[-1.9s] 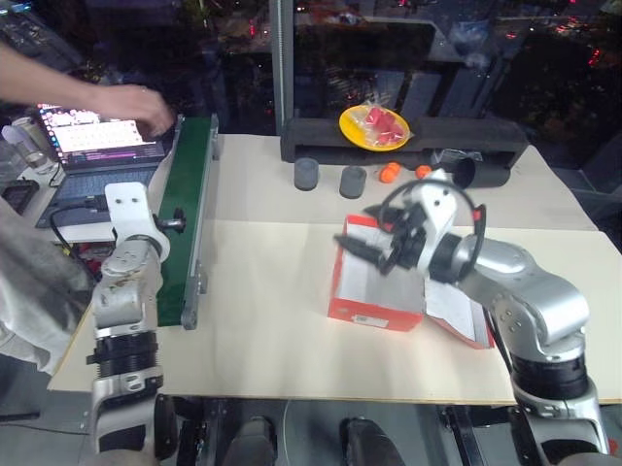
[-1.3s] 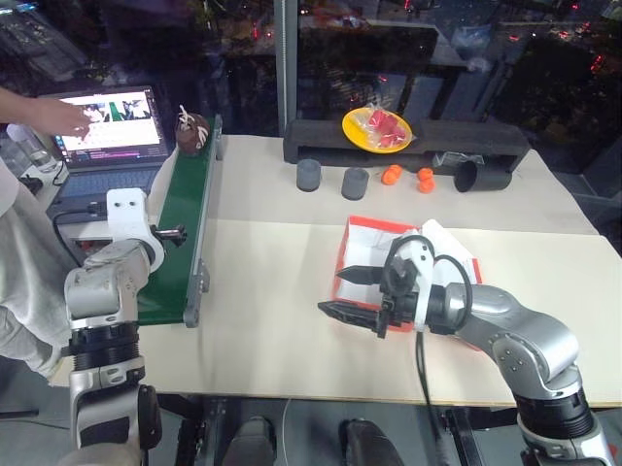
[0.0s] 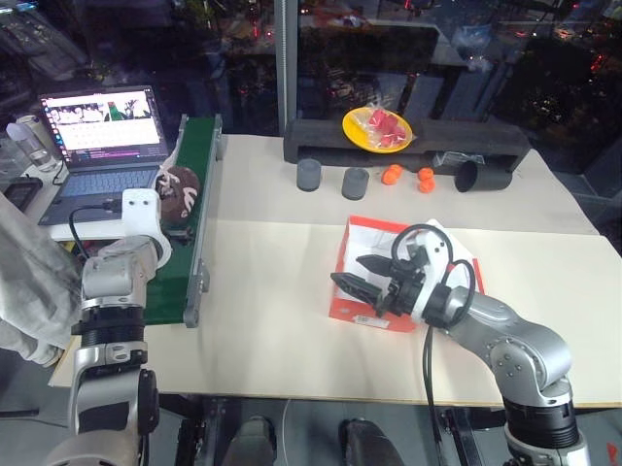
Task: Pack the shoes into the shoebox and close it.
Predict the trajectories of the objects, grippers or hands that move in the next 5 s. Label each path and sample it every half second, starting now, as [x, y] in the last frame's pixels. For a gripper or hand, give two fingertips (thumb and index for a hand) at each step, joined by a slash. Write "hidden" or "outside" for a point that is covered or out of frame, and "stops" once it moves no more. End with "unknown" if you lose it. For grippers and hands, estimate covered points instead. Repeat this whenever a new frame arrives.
brown shoe with pink laces: [177, 194] [186, 195] [250, 168] [341, 168] [363, 203] [385, 238] [398, 270] [403, 284] [408, 288] stops
brown shoe with pink laces: hidden hidden hidden [58, 93] [90, 96] [121, 98] [157, 102] [186, 108] [192, 112] [196, 118] [193, 135]
left gripper: [189, 217]/[152, 212] [194, 206]/[172, 202] [258, 196]/[235, 188] [336, 212]/[312, 195] [333, 237]/[311, 213] [331, 262]/[310, 230] [333, 272]/[312, 237] [326, 261]/[301, 228] [270, 229]/[237, 211] [206, 213]/[167, 208] [205, 213]/[166, 207]
right gripper: [330, 276]/[356, 258] [331, 266]/[357, 251] [346, 211]/[362, 217] [368, 161]/[367, 190] [380, 200]/[379, 214] [392, 239]/[392, 238] [400, 274]/[401, 263] [398, 266]/[400, 251] [362, 246]/[368, 228] [307, 280]/[326, 250] [305, 291]/[327, 258]
hand on the right: outside outside outside [59, 87]/[68, 80] [88, 94]/[99, 86] [118, 101]/[129, 92] [152, 101]/[161, 93] [180, 99]/[188, 93] [185, 103]/[194, 97] [154, 107]/[163, 100] outside

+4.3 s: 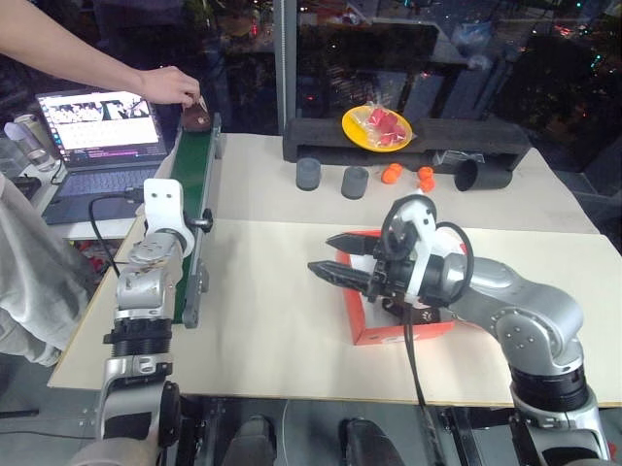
brown shoe with pink laces: [196, 114] [195, 127] [190, 147] [186, 170] [180, 200] [181, 212] [187, 213] [218, 198] [305, 169] [341, 165] [352, 163]
left gripper: [208, 209]/[169, 205] [204, 215]/[166, 210] [206, 210]/[167, 204] [203, 204]/[165, 199] [195, 212]/[161, 207] [192, 226]/[166, 220] [195, 229]/[173, 223] [227, 218]/[206, 210] [310, 198]/[299, 185] [339, 193]/[329, 181] [346, 190]/[334, 181]
right gripper: [308, 265]/[326, 241] [305, 293]/[326, 259] [305, 288]/[328, 256] [304, 283]/[328, 253] [304, 279]/[329, 251] [306, 275]/[331, 249] [308, 271]/[335, 246] [319, 241]/[342, 226] [354, 143]/[360, 161] [347, 154]/[353, 166] [356, 164]/[360, 171]
hand on the right: [190, 105]/[198, 99] [119, 110]/[127, 102] outside outside outside outside outside outside outside outside outside

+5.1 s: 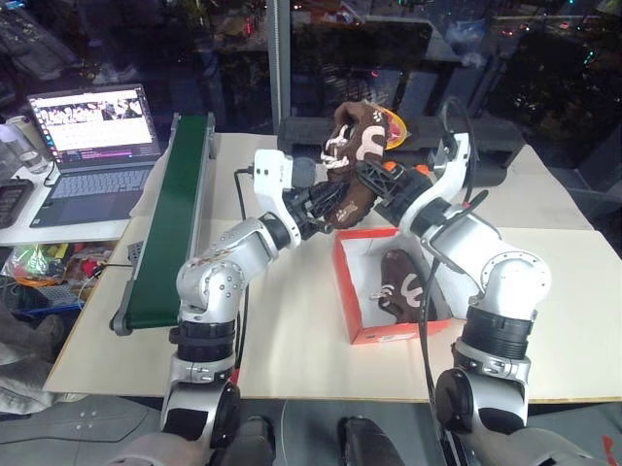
brown shoe with pink laces: [355, 163] [398, 170] [389, 250] [368, 282] stops
white VR controller: hidden hidden hidden hidden hidden hidden hidden hidden hidden [53, 359] [108, 334]
left gripper: [348, 189]/[335, 181] [322, 210]/[299, 200] [319, 233]/[301, 216] [319, 230]/[300, 214] [324, 229]/[305, 212] [329, 233]/[311, 215] [334, 241]/[318, 221] [341, 273]/[331, 249] [349, 272]/[338, 248] [348, 271]/[338, 248] [349, 263]/[341, 239]
right gripper: [358, 166]/[362, 172] [400, 170]/[403, 176] [394, 245]/[397, 240] [368, 274]/[373, 267] [362, 277]/[367, 268] [375, 270]/[384, 257] [422, 234]/[430, 231] [485, 313]/[498, 305] [465, 339]/[471, 353] [467, 332]/[473, 328] [460, 312]/[468, 309]
hand on the left: outside outside outside outside outside outside outside outside outside [167, 429]/[10, 388] [240, 370]/[70, 328]

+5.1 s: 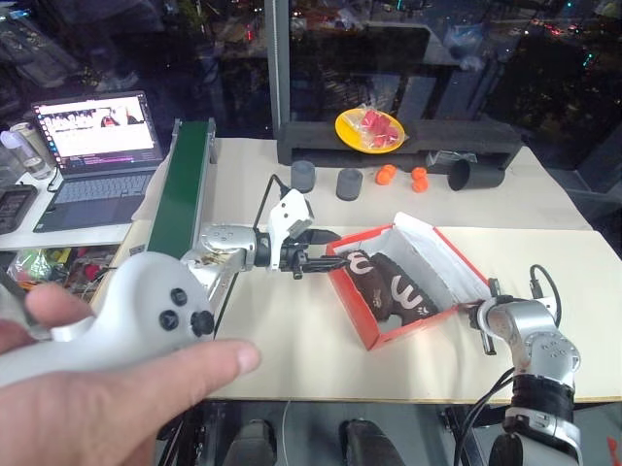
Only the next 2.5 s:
brown shoe with pink laces: [368, 283] [370, 279] [374, 264] hidden hidden hidden
red shoebox with hinged lid: [405, 281] [399, 274] [388, 259] [389, 260] stops
white VR controller: [121, 328] [58, 260] hidden hidden hidden [53, 282]
left gripper: [350, 261]/[341, 237] [345, 258]/[336, 235] [340, 259]/[333, 236] [338, 254]/[329, 232] [324, 235]/[306, 219] [262, 233]/[229, 228]
right gripper: [459, 308]/[466, 305] [461, 276]/[469, 272] [454, 201]/[466, 197] [407, 248]/[413, 242] [418, 250]/[425, 245] [482, 263]/[497, 245]
hand on the left: [259, 355]/[86, 313] [207, 306]/[29, 272] outside outside outside [179, 230]/[39, 252]

